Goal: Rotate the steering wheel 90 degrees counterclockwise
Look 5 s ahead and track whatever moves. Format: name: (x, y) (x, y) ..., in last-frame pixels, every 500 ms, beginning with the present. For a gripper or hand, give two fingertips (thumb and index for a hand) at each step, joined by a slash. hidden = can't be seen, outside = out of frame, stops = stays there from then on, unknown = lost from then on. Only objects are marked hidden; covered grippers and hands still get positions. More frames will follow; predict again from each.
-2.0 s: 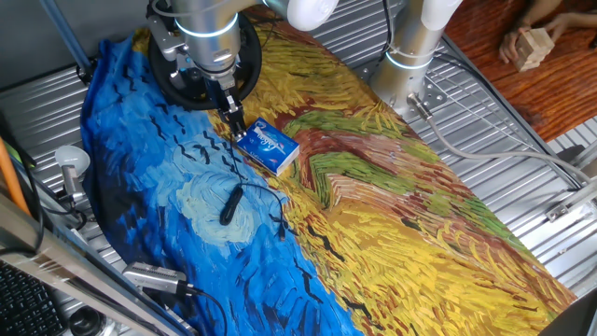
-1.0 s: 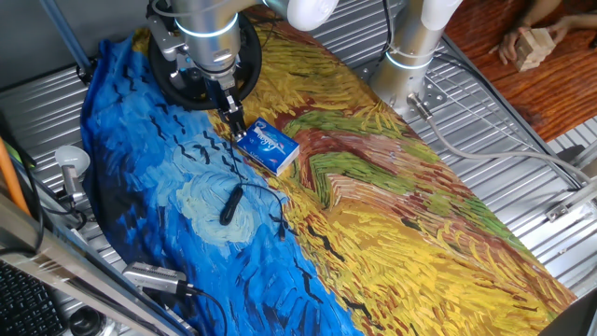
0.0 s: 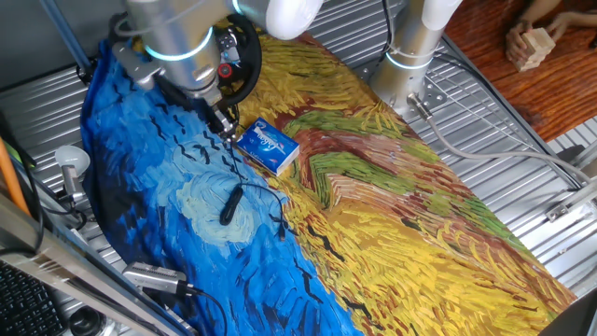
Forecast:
human hand on the left: (525, 47)/(522, 62) (519, 41)/(509, 54) outside outside outside outside outside outside outside outside outside
gripper: (228, 140)/(214, 125) (221, 135)/(220, 134) (220, 133)/(220, 133) (221, 123)/(221, 123) (219, 133)/(219, 133) stops

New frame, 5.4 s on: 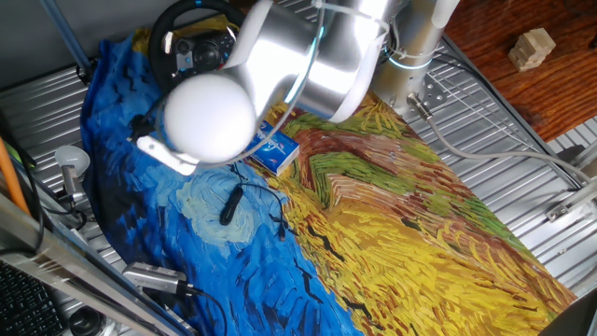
gripper: (219, 127)/(219, 127) (219, 106)/(219, 106) (216, 91)/(216, 91) (221, 86)/(221, 86) stops

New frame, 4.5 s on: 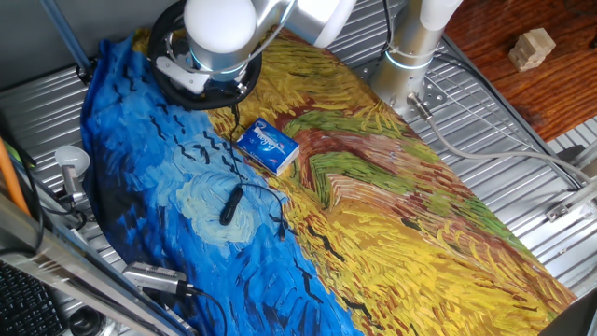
gripper: (221, 87)/(221, 87) (221, 87)/(221, 87) (221, 86)/(221, 86) (221, 86)/(221, 86) (219, 67)/(219, 67) (211, 40)/(206, 37) (209, 20)/(196, 12) (207, 19)/(187, 6) (200, 14)/(185, 4) (194, 13)/(180, 4) (187, 16)/(173, 7)

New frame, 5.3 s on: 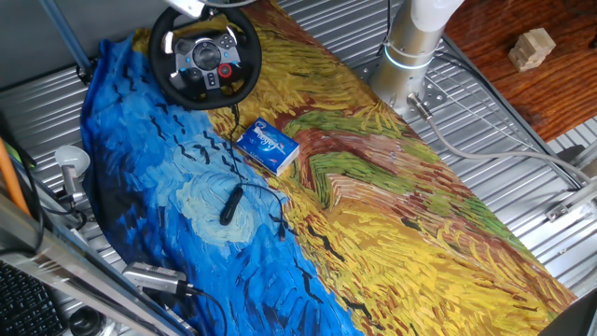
gripper: (188, 17)/(173, 8) (190, 20)/(169, 6) (186, 18)/(169, 7) (182, 20)/(169, 10) (181, 20)/(169, 12) (180, 21)/(168, 13) (180, 21)/(168, 14) (179, 23)/(167, 16) (178, 25)/(166, 19) stops

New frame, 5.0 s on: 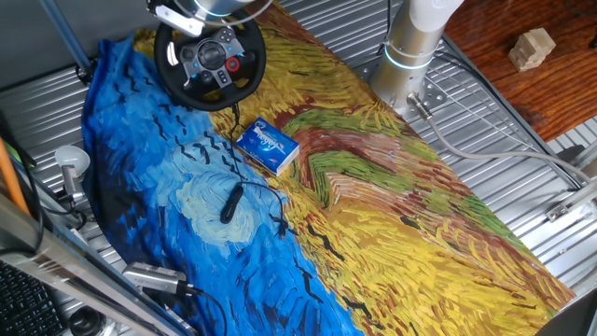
gripper: (177, 27)/(166, 21) (176, 28)/(164, 23) (175, 30)/(163, 24) (174, 34)/(163, 28) (174, 35)/(163, 30) (174, 36)/(163, 31) (174, 38)/(163, 33) (174, 40)/(163, 36) (174, 41)/(163, 37) (173, 43)/(162, 39) (174, 46)/(163, 42)

